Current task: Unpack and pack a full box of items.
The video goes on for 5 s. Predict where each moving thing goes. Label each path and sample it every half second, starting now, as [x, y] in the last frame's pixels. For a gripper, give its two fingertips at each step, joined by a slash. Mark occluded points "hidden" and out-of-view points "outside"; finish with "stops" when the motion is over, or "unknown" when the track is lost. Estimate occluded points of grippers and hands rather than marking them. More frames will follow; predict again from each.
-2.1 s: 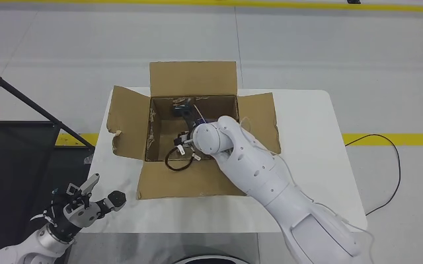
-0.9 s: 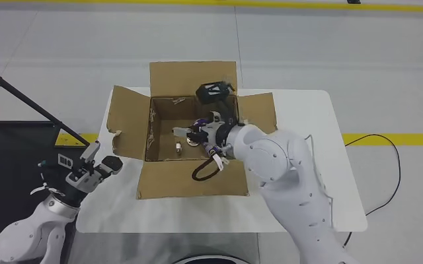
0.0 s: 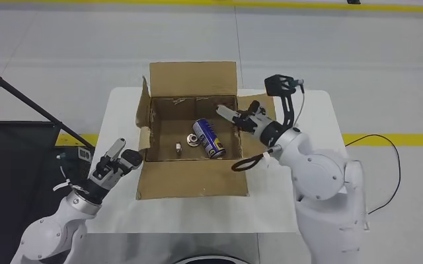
clear packing tape strip: [117, 165] [117, 157] stops
robot's left gripper: [137, 154]/[121, 140] [151, 155]/[139, 139] [154, 156]/[146, 139] [155, 157]/[147, 139] [157, 157]/[150, 140] [154, 157]/[147, 139] [139, 155]/[121, 136] [124, 192]/[108, 167] [142, 206]/[125, 184] [146, 195]/[119, 172] [156, 173]/[127, 149]
robot's right gripper: [215, 108]/[251, 107] [264, 116]/[292, 127] [270, 123]/[297, 138] [257, 120]/[272, 131] [214, 122]/[228, 125] [185, 137]/[209, 137] [184, 133]/[209, 132] [185, 131]/[210, 128] [195, 114]/[220, 118] [197, 112]/[222, 116] [223, 86]/[245, 99]

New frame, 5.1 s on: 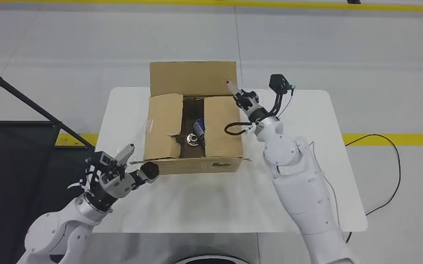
brown cardboard box: [194, 121] [194, 120] [194, 120] [194, 120] [194, 122] [194, 129] [194, 133] stops
robot's left gripper: [157, 169]/[129, 145] [164, 152]/[139, 127] [167, 148]/[143, 122] [164, 148]/[141, 122] [165, 149]/[142, 124] [168, 151]/[147, 126] [170, 152]/[150, 127] [172, 152]/[157, 128] [173, 151]/[158, 128] [147, 146]/[125, 124] [132, 147]/[105, 125]
robot's right gripper: [226, 81]/[247, 96] [226, 69]/[248, 82] [229, 68]/[251, 83] [219, 65]/[240, 81] [228, 54]/[240, 72] [234, 60]/[240, 77] [222, 83]/[231, 102] [216, 87]/[225, 108] [212, 98]/[222, 118] [213, 101]/[223, 122] [213, 101]/[223, 122]

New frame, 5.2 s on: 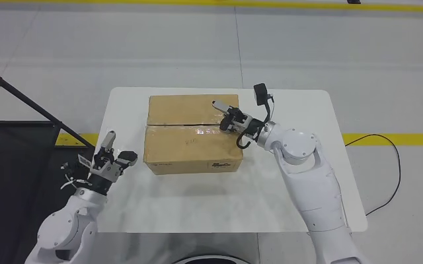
clear packing tape strip: [117, 156] [117, 156] [119, 155] [122, 152] [124, 141] [124, 133] [122, 125] [124, 119] [134, 113] [145, 110] [153, 109]
robot's left gripper: [132, 154]/[110, 132] [132, 167]/[108, 144] [145, 156]/[129, 132] [143, 148]/[126, 125] [126, 134]/[103, 113] [114, 122]/[85, 101] [107, 109]/[71, 90] [111, 101]/[74, 81] [128, 92]/[92, 73] [147, 91]/[113, 70] [160, 91]/[130, 69]

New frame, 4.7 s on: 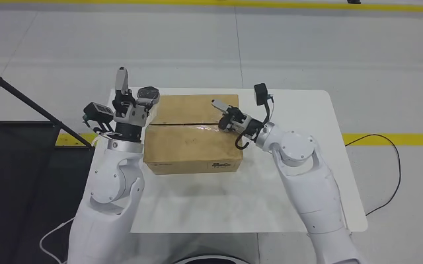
clear packing tape strip: [149, 109] [155, 109] [161, 109] [167, 110] [174, 112] [180, 115] [183, 117] [187, 118] [189, 121] [192, 129] [193, 133]
robot's left gripper: [152, 90]/[120, 69] [163, 91]/[133, 69] [173, 91]/[148, 67] [184, 94]/[162, 70] [195, 97]/[176, 73] [204, 100]/[187, 76] [211, 103]/[196, 77] [219, 102]/[205, 77] [222, 99]/[209, 73] [198, 82]/[170, 57] [153, 105]/[118, 88]
robot's right gripper: [212, 100]/[221, 120] [220, 97]/[227, 118] [237, 96]/[240, 116] [243, 99]/[244, 119] [249, 102]/[249, 122] [253, 104]/[251, 124] [255, 104]/[253, 124] [260, 107]/[257, 126] [264, 109]/[261, 128] [254, 105]/[257, 122] [251, 118]/[257, 134]

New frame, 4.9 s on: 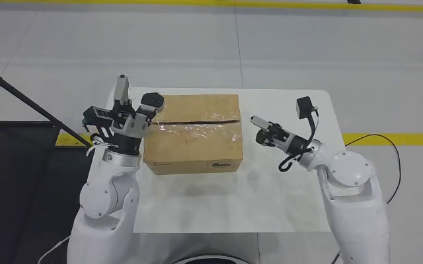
clear packing tape strip: [193, 133] [193, 133] [193, 133] [193, 133] [194, 133] [193, 131] [193, 129] [193, 129] [190, 126] [188, 123] [186, 119]
robot's left gripper: [158, 96]/[120, 77] [139, 122]/[102, 108] [139, 123]/[102, 109] [138, 123]/[101, 109] [135, 124]/[97, 111] [139, 129]/[102, 113] [159, 121]/[137, 97] [170, 124]/[159, 98] [167, 125]/[155, 99] [159, 126]/[145, 100] [158, 127]/[144, 102]
robot's right gripper: [251, 117]/[259, 133] [240, 126]/[250, 142] [240, 129]/[245, 136] [239, 133]/[243, 139] [241, 134]/[241, 134] [234, 128]/[234, 128] [231, 124]/[231, 124] [231, 123]/[231, 123] [224, 116]/[224, 116] [219, 111]/[219, 111] [215, 104]/[215, 104]

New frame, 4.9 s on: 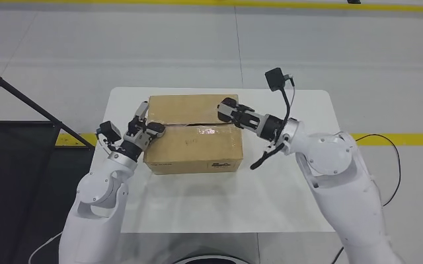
clear packing tape strip: [186, 119] [183, 117] [181, 114] [178, 113] [176, 110] [176, 106] [174, 104] [171, 104] [177, 105] [183, 107] [189, 109]
robot's left gripper: [159, 127]/[144, 102] [155, 125]/[136, 100] [151, 128]/[132, 103] [151, 129]/[132, 103] [141, 124]/[115, 98] [138, 132]/[108, 107] [151, 142]/[126, 116] [151, 144]/[127, 118] [149, 140]/[121, 113] [148, 128]/[117, 100] [163, 124]/[139, 95]
robot's right gripper: [217, 105]/[217, 105] [207, 103]/[207, 103] [204, 95]/[205, 95] [199, 96]/[199, 96] [196, 98]/[197, 98] [199, 90]/[199, 90] [194, 88]/[194, 88] [189, 88]/[189, 88] [194, 88]/[194, 88] [208, 91]/[208, 91] [222, 97]/[223, 97]

